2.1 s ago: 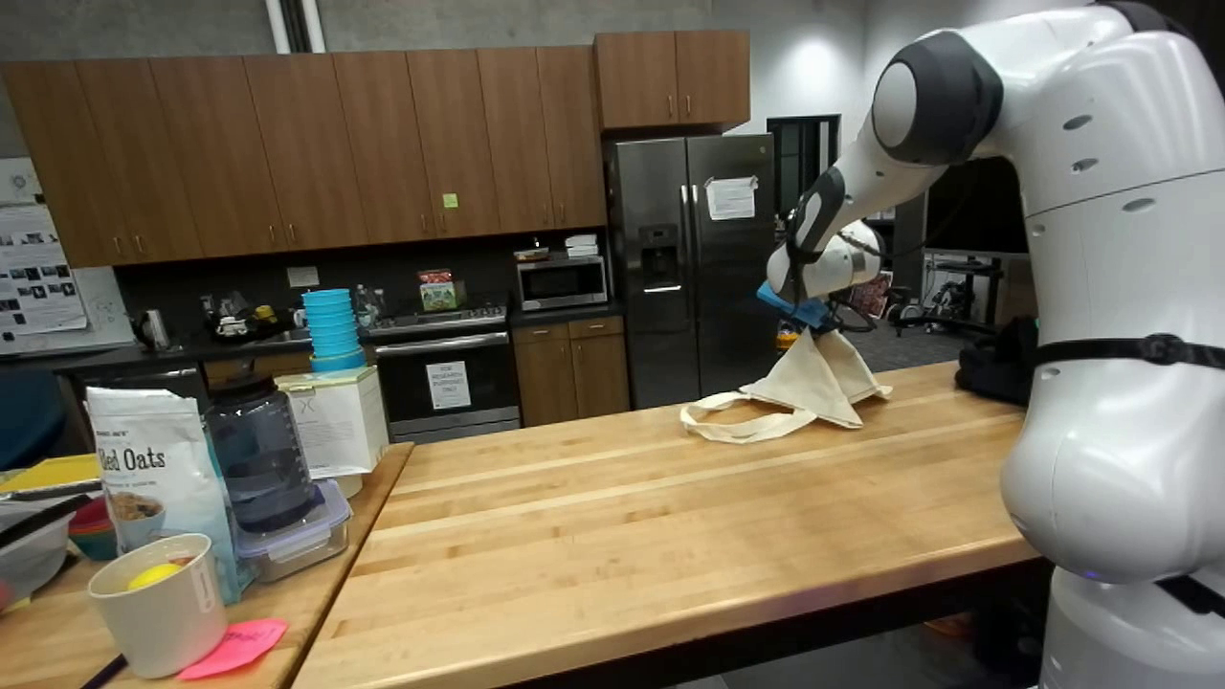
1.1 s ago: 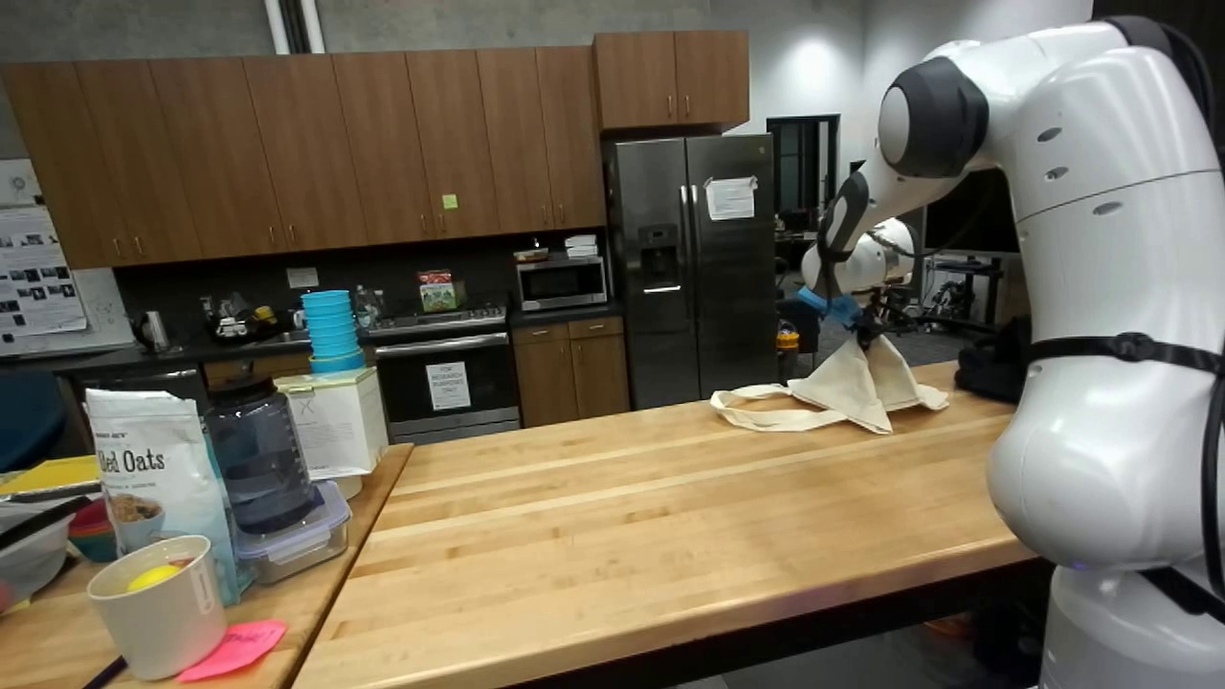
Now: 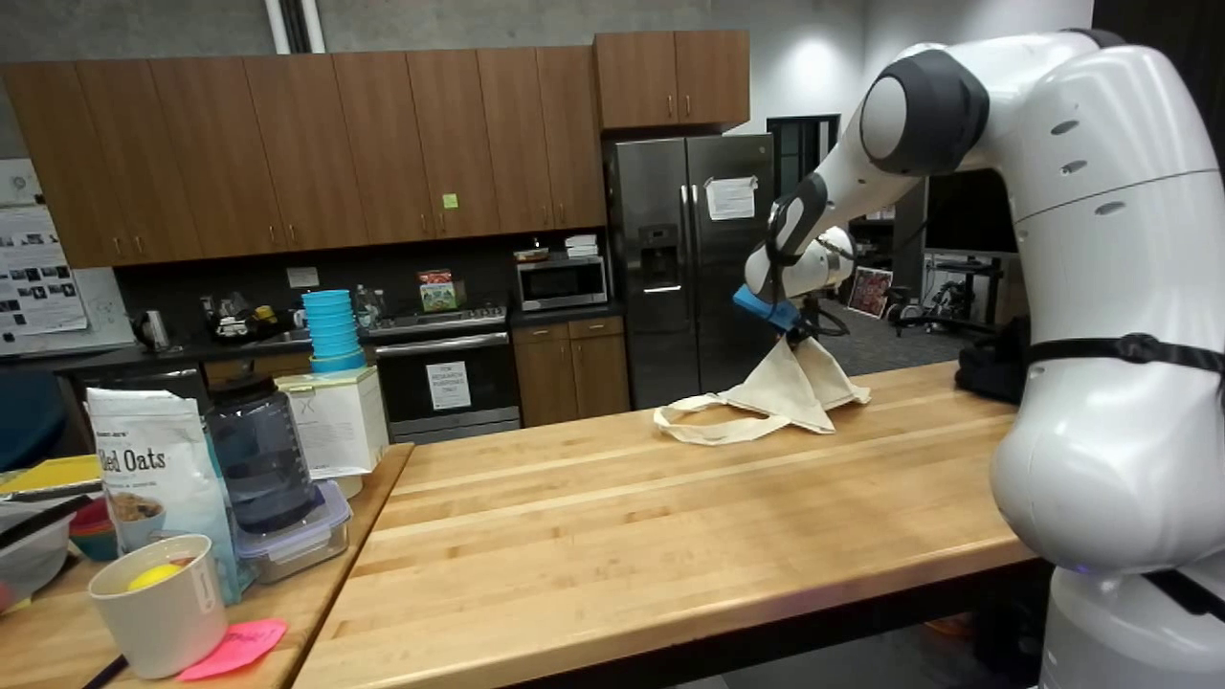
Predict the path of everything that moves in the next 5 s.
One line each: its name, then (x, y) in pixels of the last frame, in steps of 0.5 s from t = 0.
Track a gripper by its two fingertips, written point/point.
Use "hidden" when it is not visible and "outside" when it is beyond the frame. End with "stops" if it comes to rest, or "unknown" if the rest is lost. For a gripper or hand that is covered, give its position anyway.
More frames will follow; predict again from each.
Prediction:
cream canvas tote bag: (781, 392) (747, 394) (720, 398) (704, 403) (689, 408) (682, 409) (689, 408) (709, 400) (729, 392) (745, 389) (759, 387)
gripper: (791, 351)/(790, 350) (754, 349)/(753, 348) (725, 352)/(723, 351) (708, 356)/(706, 356) (696, 360)/(694, 359) (687, 361)/(685, 361) (695, 356)/(694, 356) (716, 348)/(715, 348) (735, 345)/(734, 344) (752, 342)/(751, 341) (766, 339)/(765, 339)

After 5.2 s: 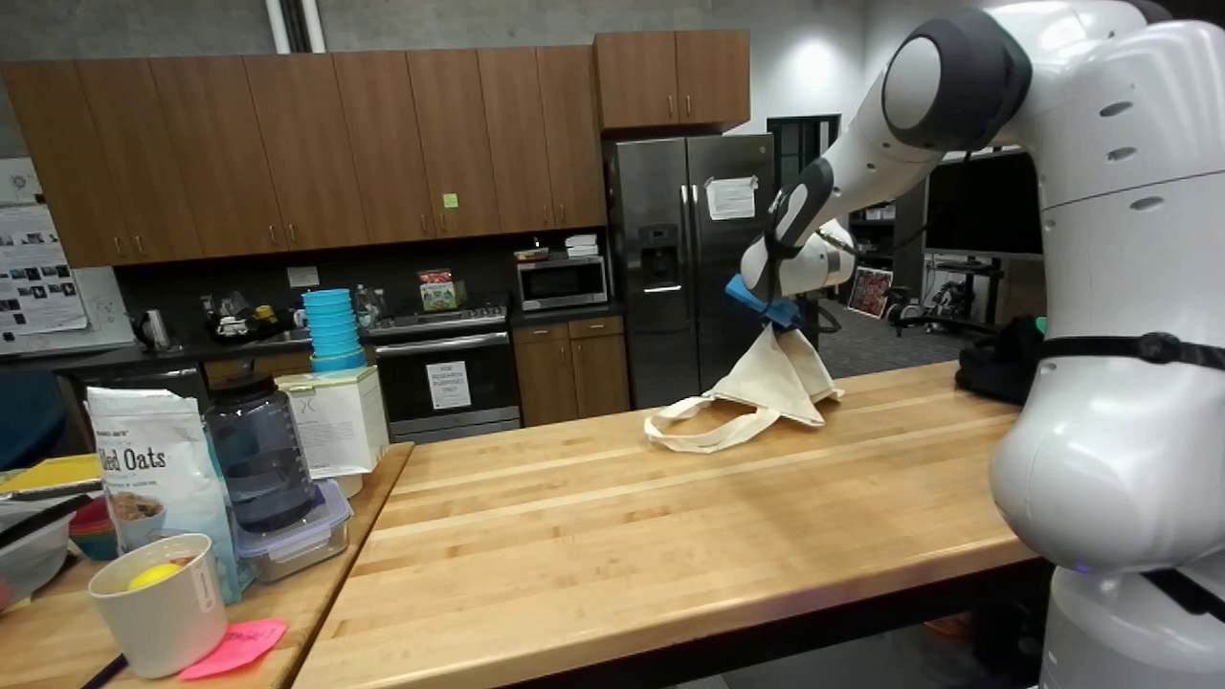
cream canvas tote bag: (764, 387) (776, 383) (786, 382) (796, 381) (798, 381) (789, 381) (764, 384) (740, 390) (725, 395) (710, 402) (702, 407)
gripper: (771, 339)/(770, 338) (782, 337)/(781, 336) (793, 336)/(792, 335) (802, 335)/(801, 334) (805, 335)/(803, 334) (794, 334)/(793, 333) (766, 338)/(765, 337) (741, 341)/(740, 341) (727, 347)/(725, 346) (712, 353)/(710, 353) (699, 358)/(698, 358)

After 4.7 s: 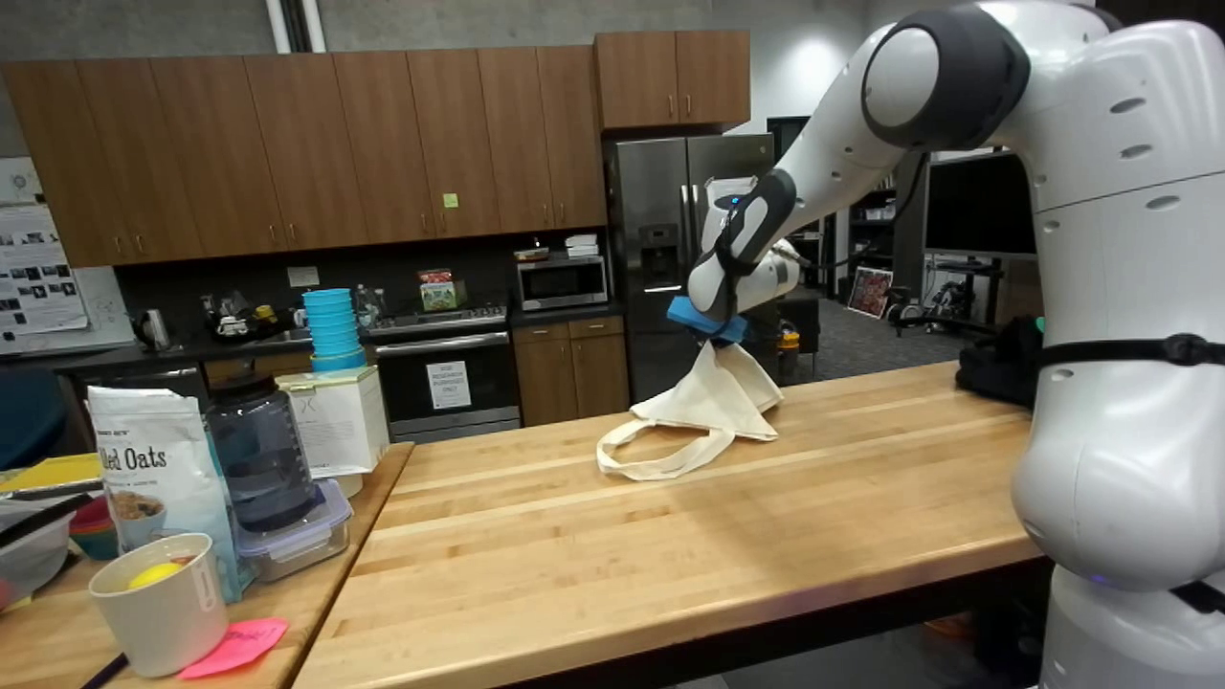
cream canvas tote bag: (706, 404) (699, 409) (701, 409) (704, 408) (713, 403) (726, 398) (737, 394) (747, 392) (752, 390) (763, 386) (775, 382)
gripper: (707, 355)/(705, 355) (698, 359)/(697, 359) (699, 359)/(698, 359) (705, 358)/(703, 357) (716, 354)/(715, 353) (730, 349)/(729, 348) (744, 345)/(742, 344) (753, 343)/(752, 342) (759, 342)/(758, 341) (771, 340)/(770, 339) (783, 335)/(783, 334)

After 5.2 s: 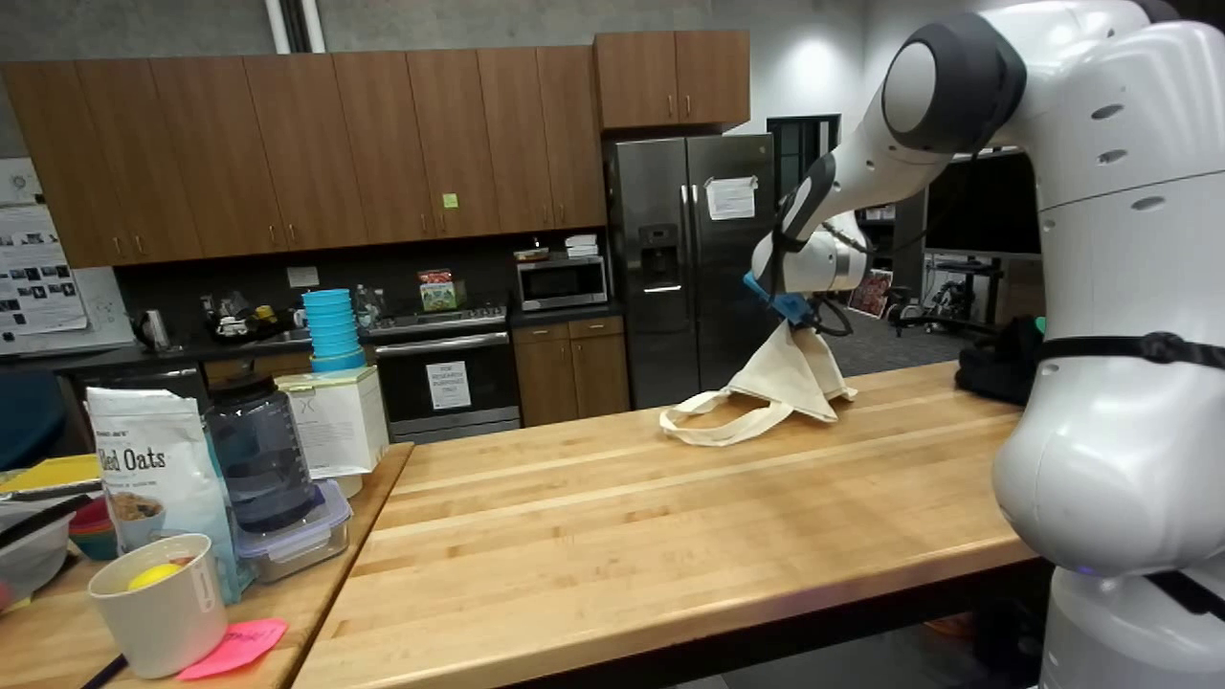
cream canvas tote bag: (779, 381) (781, 379) (781, 378) (776, 377) (761, 380) (740, 384) (724, 388) (713, 389) (707, 390) stops
gripper: (786, 333)/(785, 333) (789, 330)/(788, 329) (788, 330)/(787, 329) (784, 329)/(783, 328) (769, 331)/(768, 330) (745, 334)/(744, 333) (727, 337)/(726, 336) (717, 339)/(716, 338) (709, 341)/(708, 340) (704, 342)/(703, 341) (700, 342)/(698, 342)

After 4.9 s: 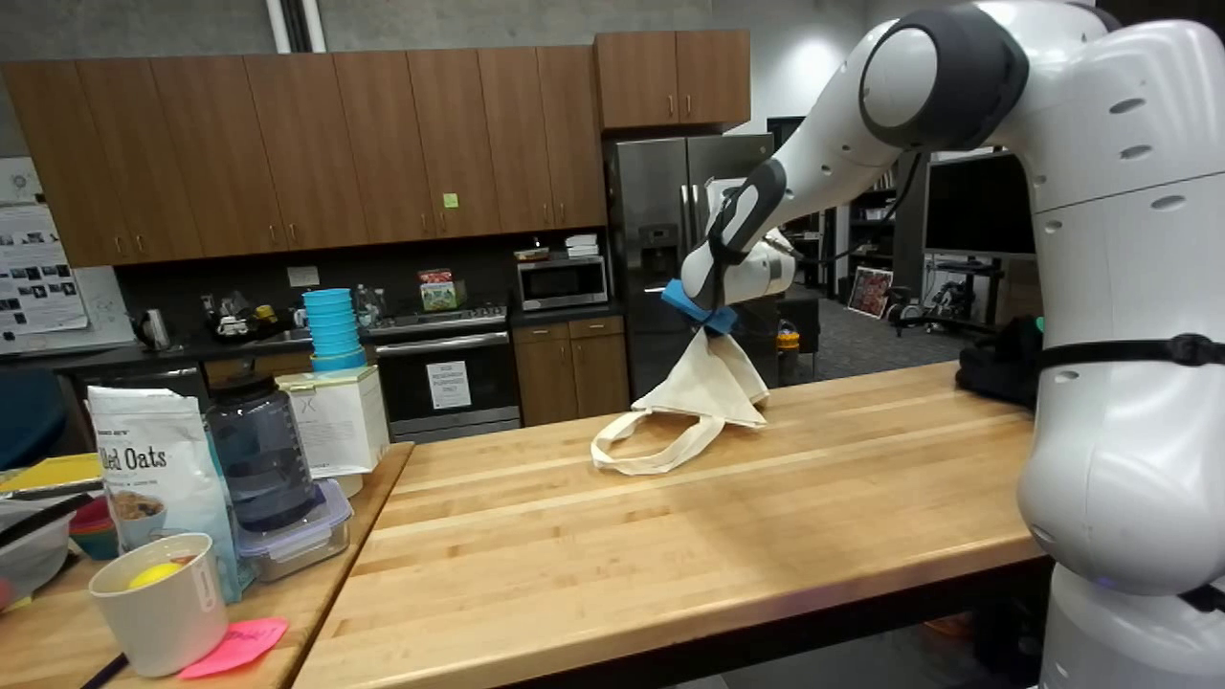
cream canvas tote bag: (699, 392) (699, 392) (710, 390) (725, 386) (741, 382) (754, 379) (765, 375) (775, 372) (782, 370) (790, 368) (792, 367)
gripper: (700, 342)/(698, 342) (700, 342)/(699, 342) (710, 340)/(709, 340) (730, 337)/(728, 336) (747, 333)/(746, 332) (760, 329)/(759, 328) (773, 326)/(771, 325) (783, 324)/(782, 323) (789, 323)/(788, 322) stops

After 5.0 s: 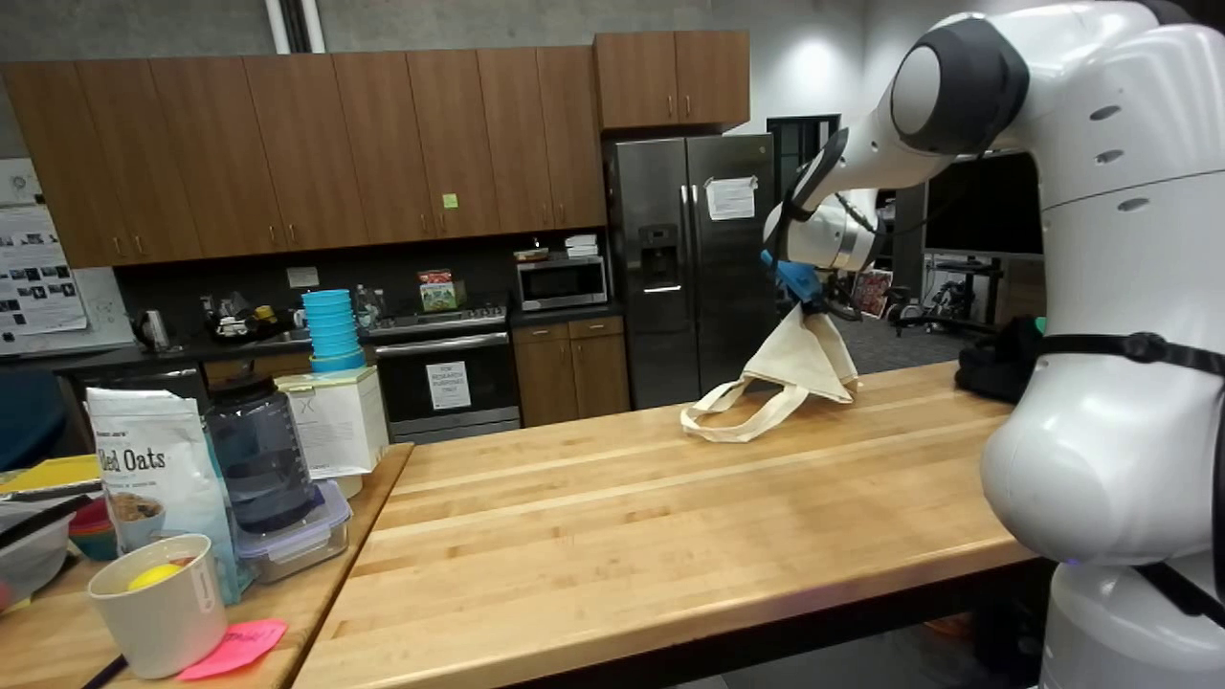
cream canvas tote bag: (792, 367) (789, 367) (774, 369) (759, 371) (746, 374) (732, 377) (722, 379) (711, 383) stops
gripper: (797, 320)/(796, 319) (793, 319)/(792, 318) (777, 320)/(776, 319) (757, 322)/(756, 321) (742, 324)/(741, 323) (729, 325)/(728, 325) (719, 328)/(718, 327) stops

